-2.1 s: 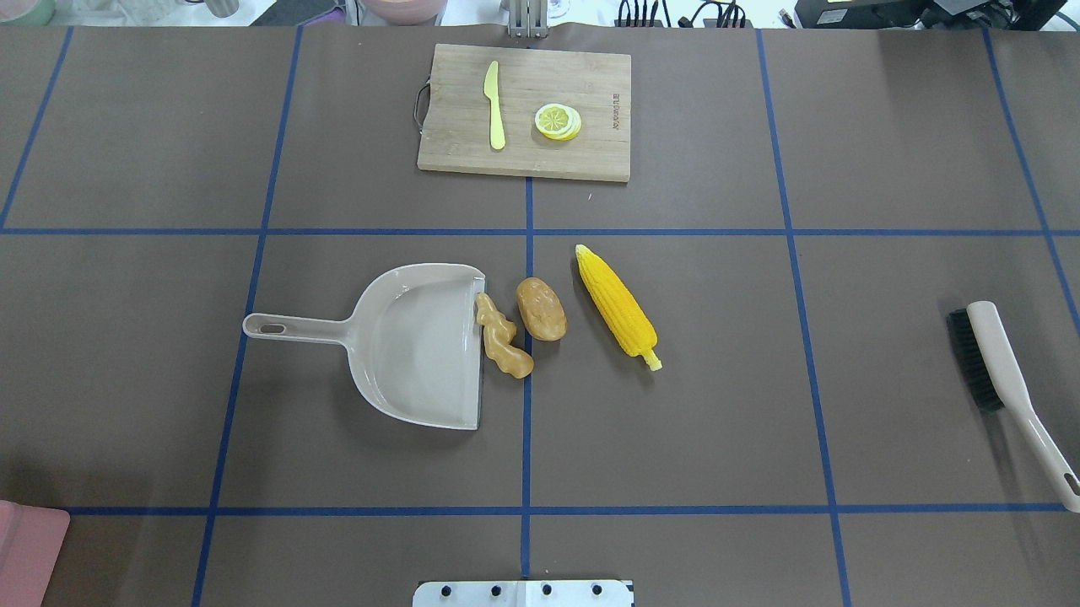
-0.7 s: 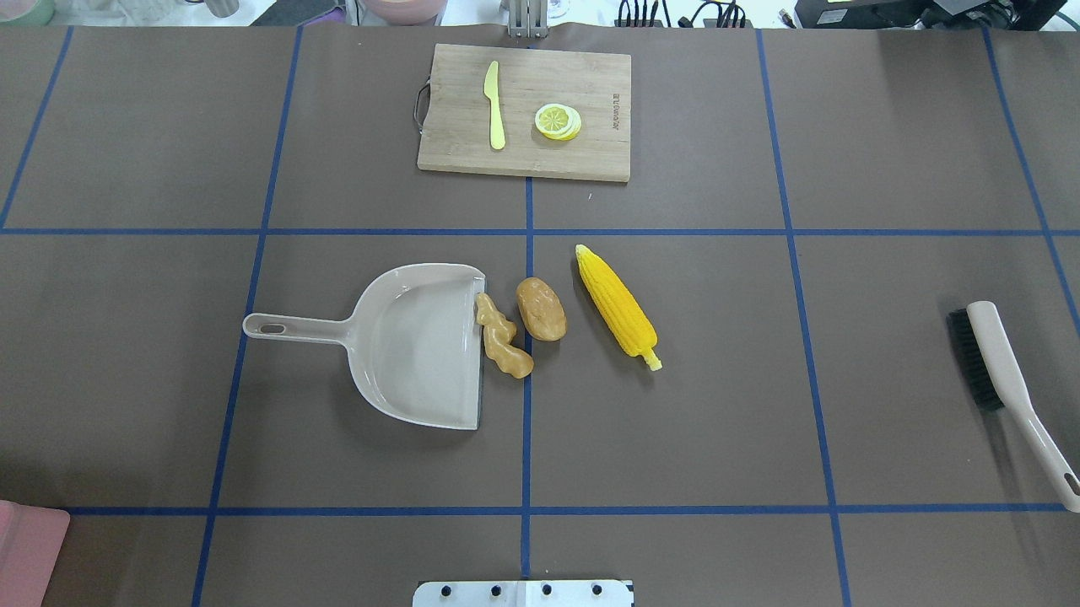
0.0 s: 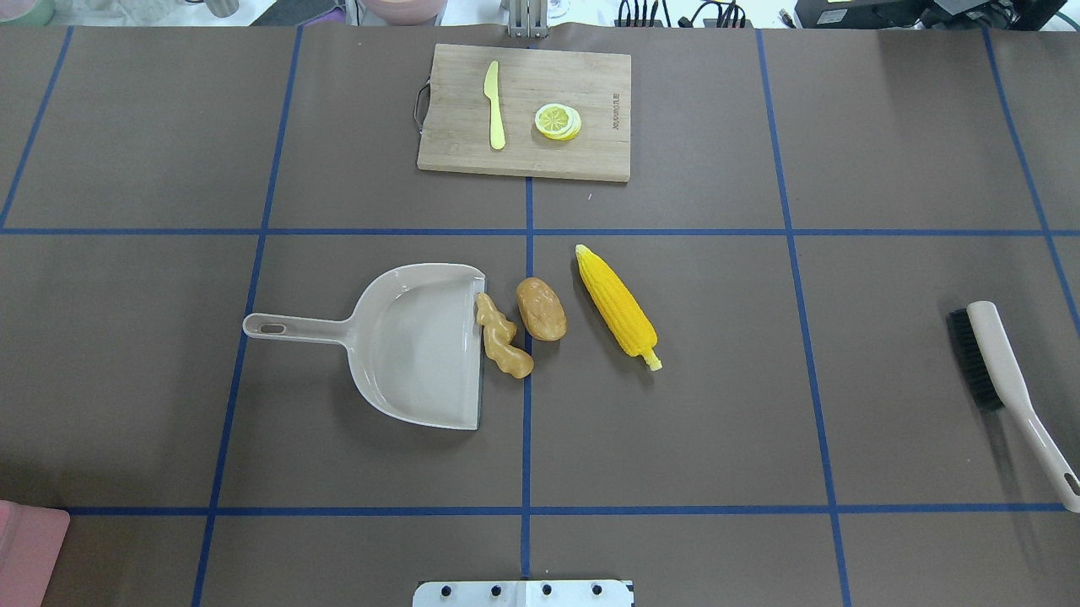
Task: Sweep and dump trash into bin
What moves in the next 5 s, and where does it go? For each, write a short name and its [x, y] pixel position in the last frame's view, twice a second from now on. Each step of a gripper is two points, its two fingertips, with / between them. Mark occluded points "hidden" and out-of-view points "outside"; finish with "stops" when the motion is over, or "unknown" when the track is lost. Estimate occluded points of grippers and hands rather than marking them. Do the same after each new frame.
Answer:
robot's left gripper: outside outside outside outside outside outside [121, 234]/[128, 291] [173, 229]/[163, 295] [198, 223]/[190, 289] [229, 259]/[223, 324] [250, 287]/[246, 351]
robot's right gripper: outside outside outside outside outside [1043, 341]/outside [1020, 399]/outside [1005, 433]/[1065, 430] [985, 454]/[1047, 448] [998, 469]/[1061, 464] [1011, 482]/[1064, 478]

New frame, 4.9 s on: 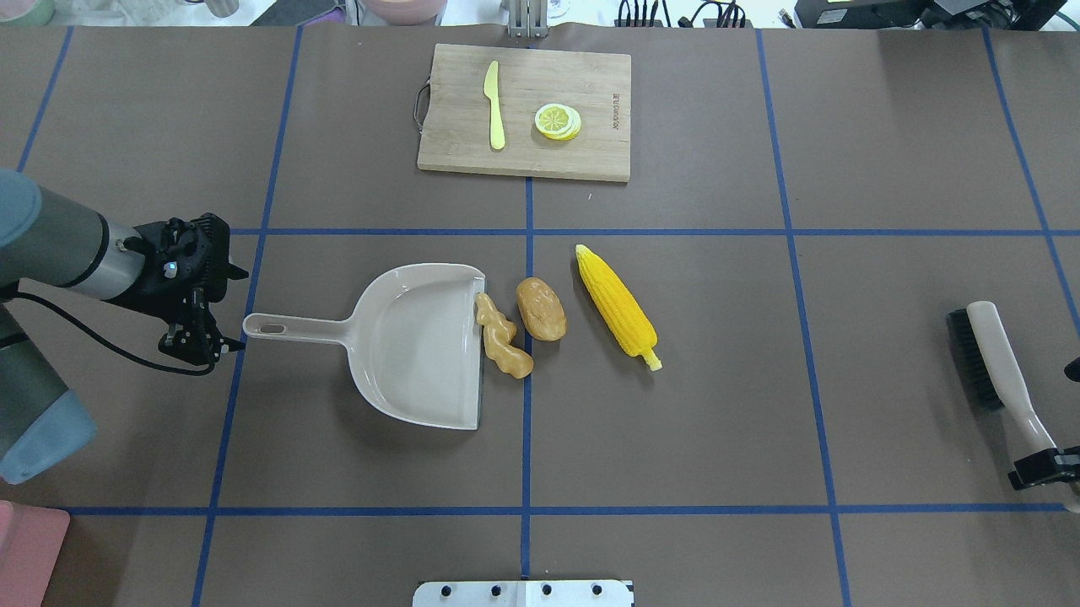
white brush with black bristles: [1007, 386] [1007, 386] [1007, 386] [1009, 385] [1012, 372] [987, 320] [896, 272] [809, 268] [744, 302] [698, 330] [658, 346]
robot's left gripper: [246, 282]/[241, 346] [285, 321]/[280, 386] [295, 324]/[290, 388] [308, 312]/[306, 374] [306, 312]/[306, 373] [308, 313]/[310, 374] [310, 314]/[312, 375] [312, 315]/[314, 373] [312, 319]/[314, 370] [316, 335]/[317, 359] [317, 340]/[318, 355]
robot's right gripper: [1009, 482]/[1066, 478] [1015, 468]/[1067, 462] [1008, 452]/[1055, 446] [1008, 450]/[1034, 446] [1017, 443]/[1033, 441] [991, 392]/[1009, 390] [909, 331]/[926, 326] [816, 331]/[835, 325] [750, 360]/[769, 356] [704, 388]/[722, 383] [664, 406]/[682, 402]

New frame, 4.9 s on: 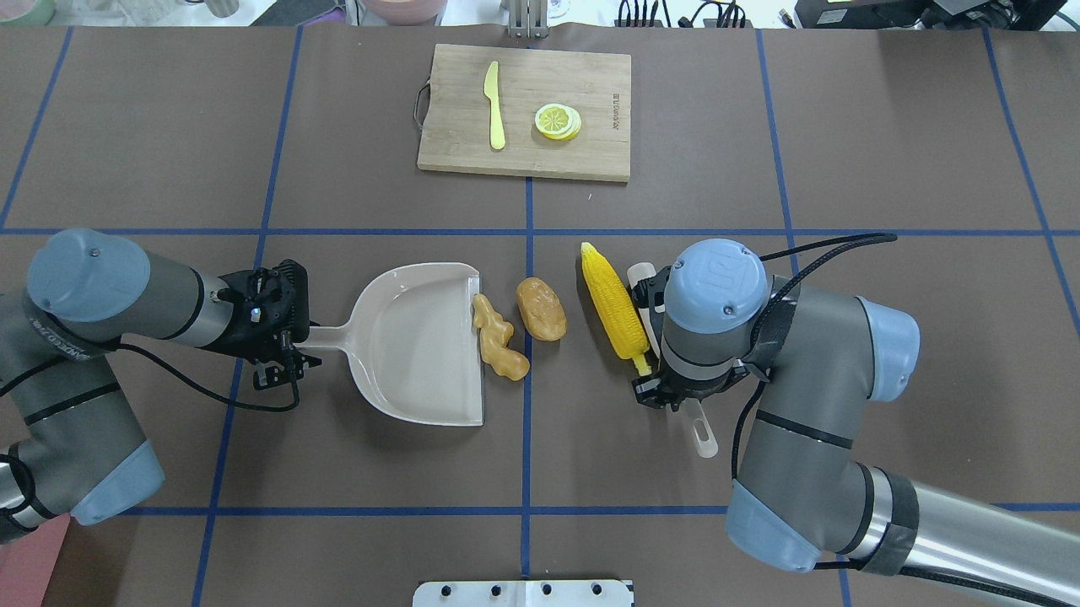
beige dustpan: [405, 344] [405, 342] [405, 342] [405, 337] [405, 337] [405, 337] [407, 336] [411, 335] [416, 333] stops
white brush with black bristles: [665, 346] [620, 345] [570, 344] [523, 364] [482, 377] [458, 380] [462, 384] [489, 390] [516, 395] [535, 399] [552, 400]
yellow corn cob: [614, 307] [584, 305] [536, 303] [486, 313] [449, 315] [439, 314] [436, 315] [445, 317] [460, 317] [471, 316] [475, 314]
brown potato: [540, 309] [534, 309] [498, 312] [446, 314] [410, 309] [402, 304] [401, 301] [405, 300] [410, 300] [415, 299] [420, 296]
ginger root: [498, 341] [494, 342] [474, 350] [429, 361] [394, 363] [389, 363] [389, 363] [393, 362] [395, 361] [400, 360] [405, 359]
robot's left gripper: [317, 339]/[318, 355] [318, 343]/[318, 353] [319, 345]/[319, 350] [319, 346]/[319, 348] [319, 347]/[319, 347] [320, 346]/[320, 347] [321, 346]/[321, 346] [326, 343]/[326, 344] [332, 341]/[332, 341] stops
robot's right gripper: [669, 405]/[687, 400] [627, 402]/[645, 399] [571, 401]/[589, 398] [517, 428]/[535, 426] [474, 434]/[493, 432] [443, 438]/[462, 436] [444, 443]/[463, 441] [482, 450]/[501, 448] [515, 458]/[534, 455] [534, 460]/[553, 457] [546, 460]/[565, 457]

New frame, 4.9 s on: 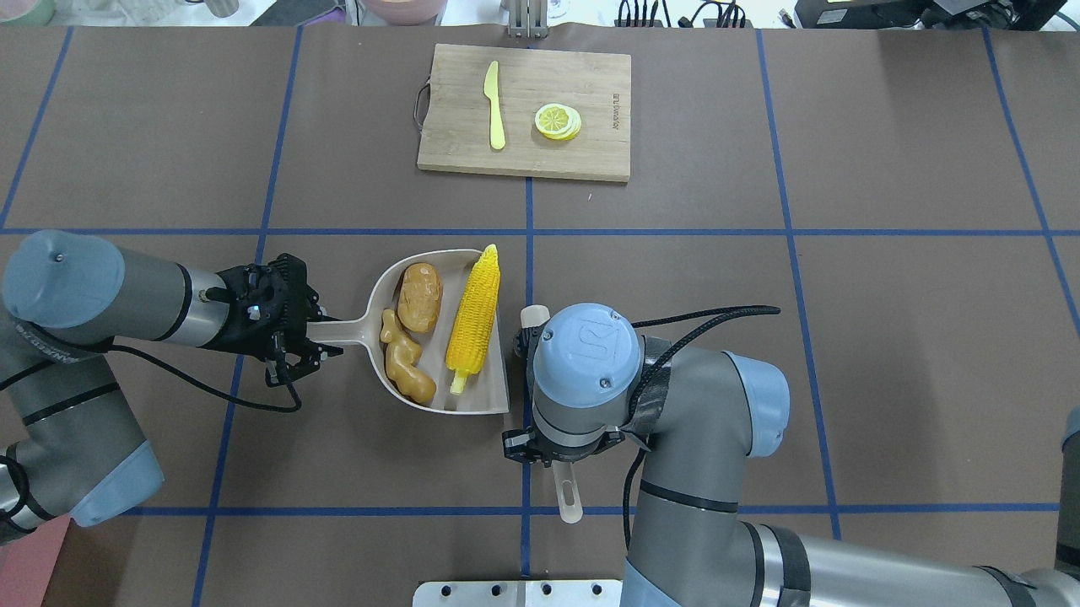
beige dustpan: [424, 332] [426, 327] [385, 323] [308, 338] [246, 350] [159, 330] [11, 347] hidden hidden hidden hidden
white brush with black bristles: [545, 400] [587, 400] [704, 375] [844, 353] [917, 351] [937, 361] stops
yellow corn cob: [476, 315] [473, 308] [428, 299] [350, 309] [289, 319] [195, 297] [38, 320] hidden hidden hidden hidden
brown potato: [420, 297] [421, 291] [376, 286] [297, 299] [235, 311] [143, 298] [2, 320] hidden hidden hidden hidden
ginger root: [405, 359] [407, 355] [367, 356] [291, 375] [230, 390] [151, 377] [7, 409] hidden hidden hidden hidden
robot's left gripper: [339, 339]/[339, 340] [341, 336]/[341, 337] [312, 340]/[312, 340] [208, 368]/[208, 368] [130, 386]/[130, 386] [42, 380]/[42, 381] outside outside outside outside outside
robot's right gripper: [544, 460]/[562, 457] [600, 461]/[619, 457] [709, 437]/[729, 433] [858, 407]/[878, 404] [927, 418]/[945, 416] [936, 424]/[954, 423] [936, 428]/[954, 427] [934, 429]/[954, 428] [911, 423]/[971, 418] [968, 346]/[1033, 347] [1076, 296]/outside

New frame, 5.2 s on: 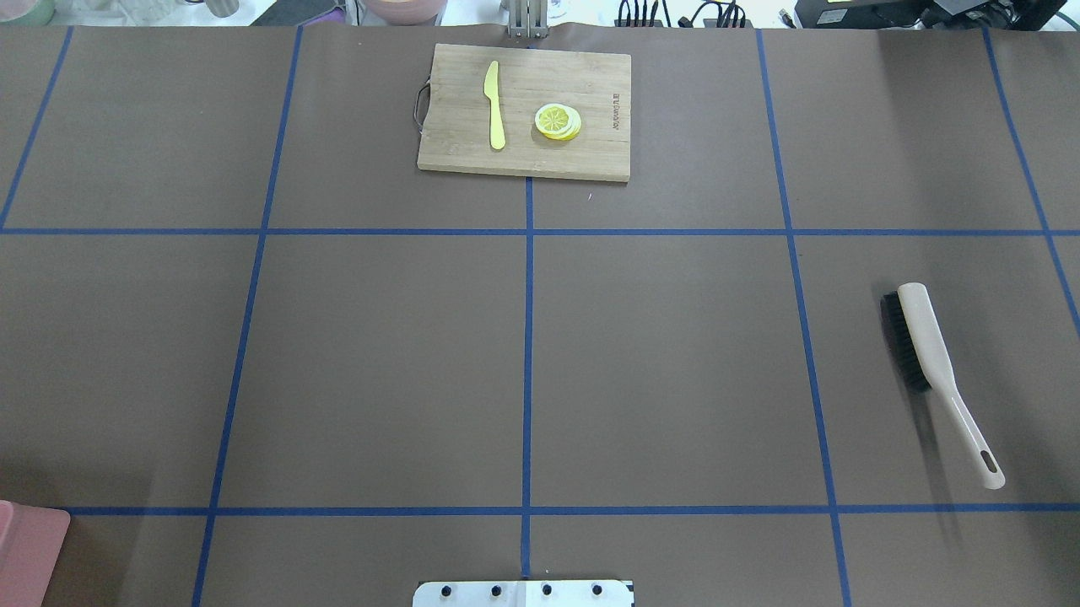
pink bin: [24, 555] [24, 555] [24, 555] [24, 555] [24, 551] [25, 538] [27, 525] stops

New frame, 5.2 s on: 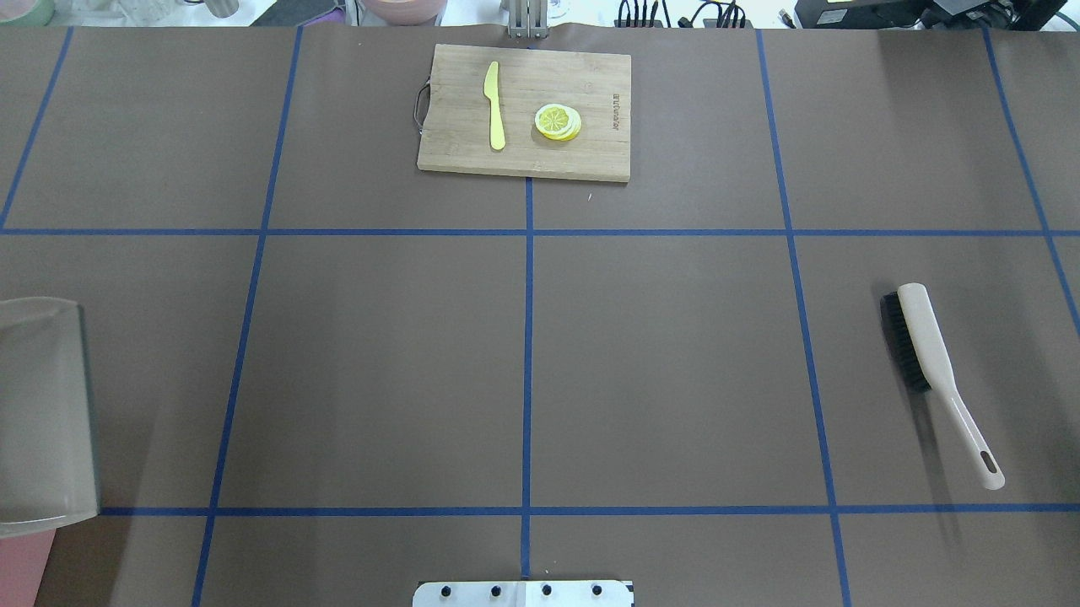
beige dustpan: [3, 418] [56, 412] [176, 374] [295, 326] [369, 301] [411, 304] [425, 312] [427, 320] [430, 327] stops
robot's left gripper: outside outside [91, 377]/[91, 378] [219, 314]/[219, 314] [287, 294]/[287, 294] [332, 289]/[332, 289] [350, 308]/[350, 308] [351, 312]/[351, 313] [355, 307]/[352, 320] [348, 281]/[333, 344] [219, 253]/[209, 323]

